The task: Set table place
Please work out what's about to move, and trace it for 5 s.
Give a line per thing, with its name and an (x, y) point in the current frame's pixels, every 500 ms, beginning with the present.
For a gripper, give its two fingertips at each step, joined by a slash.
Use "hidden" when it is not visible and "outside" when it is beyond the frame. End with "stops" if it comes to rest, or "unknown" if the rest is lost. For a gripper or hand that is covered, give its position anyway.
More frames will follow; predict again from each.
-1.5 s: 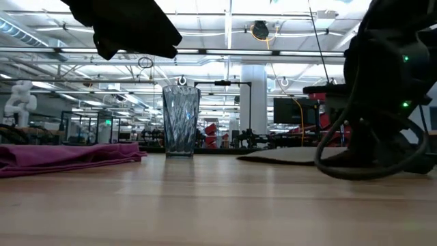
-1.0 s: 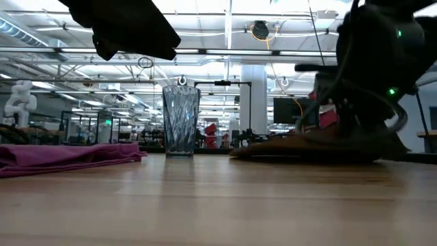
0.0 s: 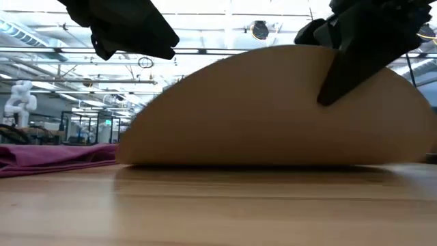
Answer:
round taupe placemat: (279, 111) (265, 145) (251, 179) (246, 194) stops
purple cloth napkin: (65, 159) (65, 159) (65, 159) (65, 159) (65, 159) (64, 159) (63, 159) (61, 160) (53, 161) (48, 161) (48, 161)
robot's left gripper: (174, 54)/(177, 42) (174, 54)/(177, 42) (173, 53)/(176, 42) (153, 84)/(157, 77) (95, 134)/(102, 135) (75, 138)/(81, 141) (73, 150)/(81, 154) (51, 172)/(63, 175) (7, 179)/(25, 181) outside/(16, 167) (44, 123)/(61, 122)
robot's right gripper: (321, 103)/(321, 103) (324, 103)/(321, 103) (370, 81)/(321, 101) outside/(367, 93) outside/(394, 92) outside outside/(426, 85) outside/(428, 83) outside outside outside

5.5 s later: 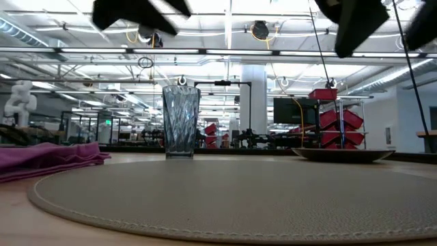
red and black plate: (343, 155) (343, 155) (340, 155) (337, 155) (335, 152) (336, 145) (320, 125) (301, 118) (270, 122) (244, 119) (245, 139)
robot's left gripper: (176, 35)/(188, 19) (196, 39)/(207, 23) (194, 93)/(205, 88) (201, 84)/(213, 75) (208, 76)/(221, 64) stops
robot's right gripper: (401, 47)/(340, 55) (328, 109)/(318, 101) (344, 159)/(339, 147) (346, 169)/(343, 159) (333, 161)/(333, 159) (335, 142)/(335, 142) (329, 112)/(329, 112) (329, 103)/(329, 103) (318, 109)/(318, 109) (291, 103)/(291, 103) (331, 152)/(314, 142)

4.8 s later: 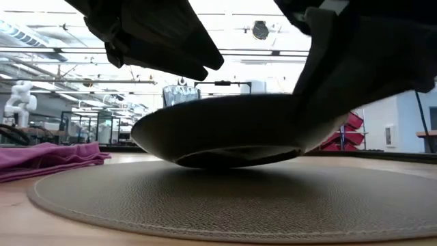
round taupe placemat: (246, 195) (242, 199) stops
red and black plate: (240, 131) (252, 153) (259, 166) stops
robot's left gripper: (209, 75)/(221, 64) (209, 75)/(221, 64) (209, 75)/(221, 64) (189, 86)/(199, 85) (137, 84)/(144, 89) (111, 96)/(117, 98) (60, 139)/(67, 141) (59, 148)/(66, 149) (53, 161)/(57, 161) (59, 159)/(59, 159) (75, 150)/(76, 150)
robot's right gripper: (297, 125)/(295, 123) (350, 162)/(313, 143) (406, 155)/(338, 136) outside/(388, 79) outside outside outside outside outside outside outside

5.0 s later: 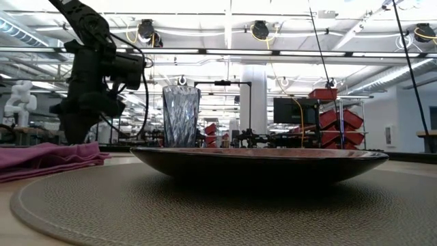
robot's left gripper: (75, 150)/(76, 150) (79, 149)/(83, 150) (74, 159)/(81, 161) (75, 164)/(75, 164) (84, 153)/(85, 153) (78, 150)/(78, 150) (74, 155)/(74, 155) (78, 155)/(81, 156) (84, 155)/(88, 156) (84, 156)/(87, 156) (90, 157)/(92, 156)
robot's right gripper: outside outside outside outside outside outside (289, 83)/(284, 74) (214, 93)/(220, 93) (204, 119)/(210, 123) (182, 133)/(187, 136) (183, 133)/(187, 134)

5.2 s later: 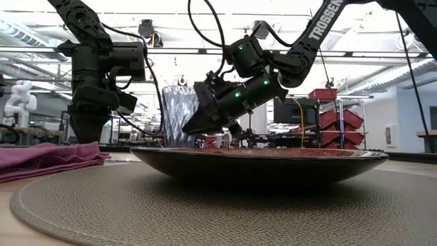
red and black plate: (259, 166) (259, 166) (259, 166) (259, 166) (267, 167) (296, 172) stops
robot's left gripper: (91, 156)/(94, 155) (91, 156)/(93, 156) (94, 157)/(95, 156) (77, 154)/(75, 154) (68, 166)/(65, 168) (108, 160)/(108, 160) (133, 164)/(133, 164) (168, 158)/(168, 158) (203, 158)/(203, 158) (230, 154)/(230, 154) (249, 118)/(249, 118)
robot's right gripper: (182, 129)/(186, 131) (183, 126)/(186, 128) (183, 140)/(186, 141) (177, 145)/(180, 146) (173, 145)/(175, 147) (171, 144)/(172, 146) (197, 90)/(197, 93) (226, 92)/(226, 93) (244, 106)/(243, 106) (260, 109)/(259, 108) (281, 113)/(279, 111)

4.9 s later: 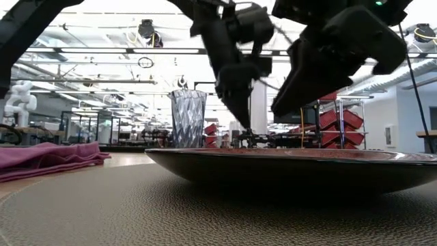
robot's left gripper: (247, 126)/(247, 126) (186, 101)/(186, 101) (146, 93)/(146, 93) (97, 119)/(97, 119) (113, 124)/(113, 124) (158, 123)/(158, 123) stops
robot's right gripper: (275, 112)/(273, 110) (316, 91)/(313, 89) (348, 93)/(345, 89) (318, 132)/(316, 131) (282, 132)/(281, 133) (247, 152)/(247, 152) (251, 158)/(252, 159) (251, 158)/(252, 158) (263, 166)/(262, 166) (283, 175)/(282, 175) (350, 167)/(349, 165)

